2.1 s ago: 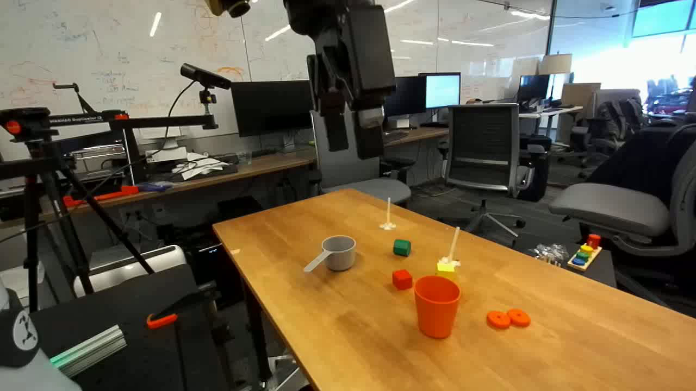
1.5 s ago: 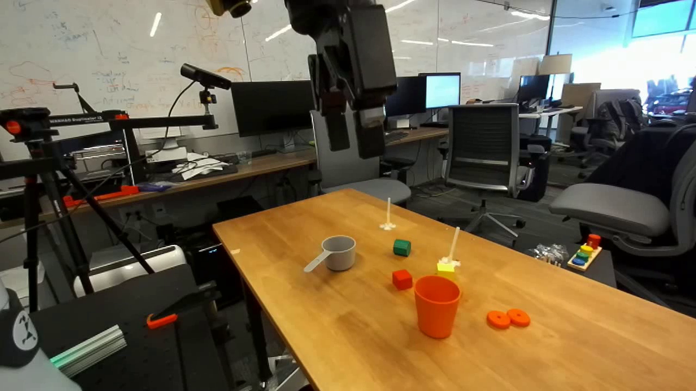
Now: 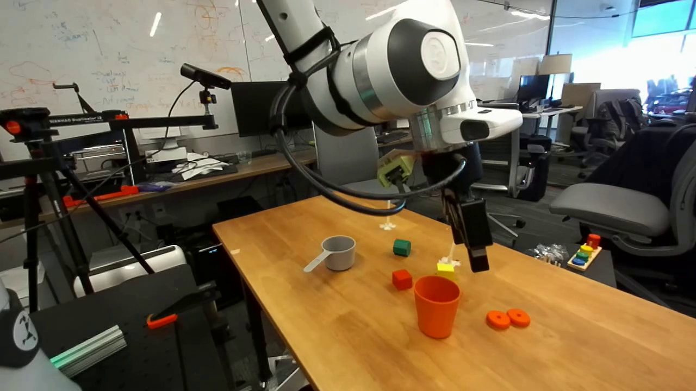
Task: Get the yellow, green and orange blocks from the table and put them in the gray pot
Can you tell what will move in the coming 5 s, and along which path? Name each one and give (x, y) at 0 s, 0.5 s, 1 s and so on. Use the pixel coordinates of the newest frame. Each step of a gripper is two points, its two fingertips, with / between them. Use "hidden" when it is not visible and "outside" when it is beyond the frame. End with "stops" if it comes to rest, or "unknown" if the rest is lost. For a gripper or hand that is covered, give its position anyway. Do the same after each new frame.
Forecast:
yellow block: (446, 270) (446, 270) (446, 270) (446, 270) (446, 270) (441, 258) (430, 241) (393, 228) (356, 214) (337, 226) (350, 253)
gripper: (481, 269)/(462, 244) (477, 258)/(460, 234) (445, 246)/(434, 225) (446, 266)/(437, 244) (446, 274)/(439, 252) (446, 270)/(444, 261) (432, 243)/(430, 235) (394, 204)/(393, 197) (356, 216)/(355, 210) (336, 226)/(336, 220) (352, 245)/(349, 233)

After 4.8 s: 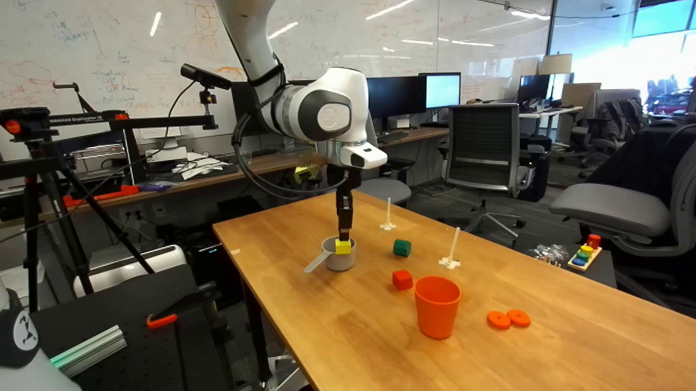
yellow block: (343, 247) (360, 263) (378, 280) (379, 280) (380, 280) (381, 277) (391, 254) (381, 222) (352, 219) (340, 239) (338, 252)
gripper: (344, 240)/(343, 231) (358, 246)/(352, 229) (377, 257)/(370, 239) (380, 282)/(381, 260) (377, 288)/(384, 266) (381, 289)/(385, 279) (392, 266)/(395, 258) (386, 230)/(388, 222) (353, 223)/(356, 215) (338, 237)/(342, 228) (342, 246)/(350, 226)

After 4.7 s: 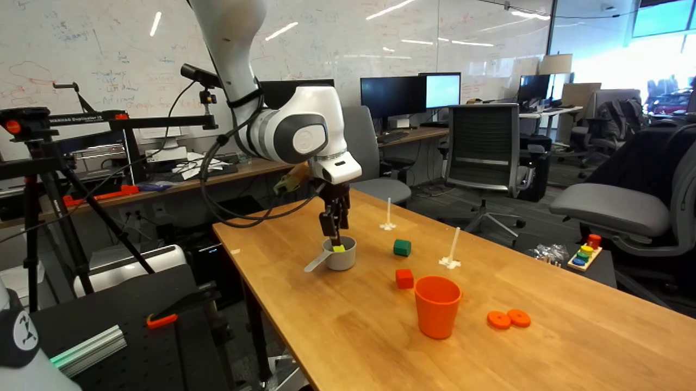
green block: (401, 248) (401, 248) (401, 248) (401, 248) (401, 248) (402, 247) (406, 241) (404, 219) (386, 213) (363, 227) (339, 240)
gripper: (337, 244)/(343, 228) (359, 248)/(365, 227) (391, 246)/(393, 227) (411, 247)/(411, 229) (408, 251)/(412, 232) (403, 254)/(409, 237) (410, 250)/(414, 241) (415, 228)/(419, 219) (381, 206)/(383, 198) (346, 222)/(349, 214) (332, 252)/(336, 243)

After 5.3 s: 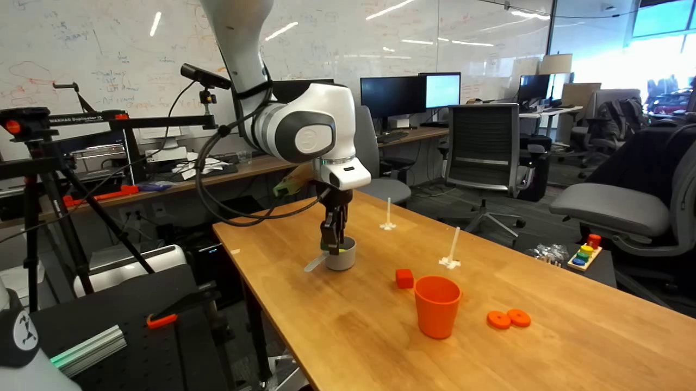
orange block: (405, 278) (405, 278) (405, 278) (405, 278) (405, 278) (405, 278) (405, 278) (405, 278) (405, 277) (405, 276) (392, 265)
gripper: (335, 253)/(338, 243) (339, 250)/(342, 240) (342, 251)/(345, 240) (350, 246)/(352, 233) (355, 246)/(357, 225) (389, 255)/(389, 235) (386, 277)/(386, 258) (404, 282)/(400, 263) (411, 290)/(405, 270) (407, 285)/(403, 272) (411, 267)/(409, 258)

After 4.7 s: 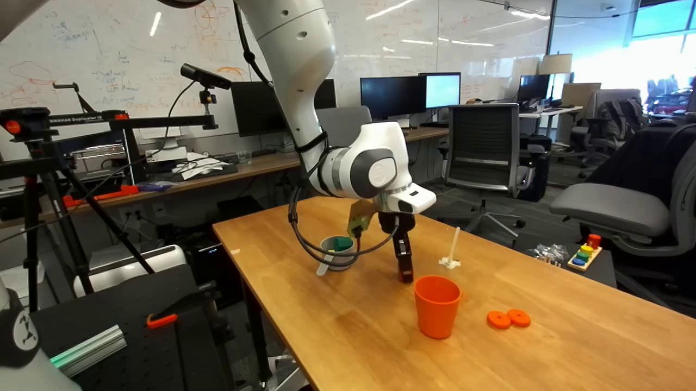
orange block: (405, 276) (381, 256) (358, 237) (337, 226) (324, 231) (326, 238) (328, 245) stops
gripper: (408, 280)/(406, 271) (405, 248)/(403, 240) (366, 231)/(363, 224) (341, 228)/(339, 221) (326, 237)/(325, 229) (327, 243)/(327, 235) (329, 251)/(328, 243) (331, 246)/(330, 238) (334, 246)/(329, 228) (350, 233)/(344, 215) (370, 188)/(362, 175)

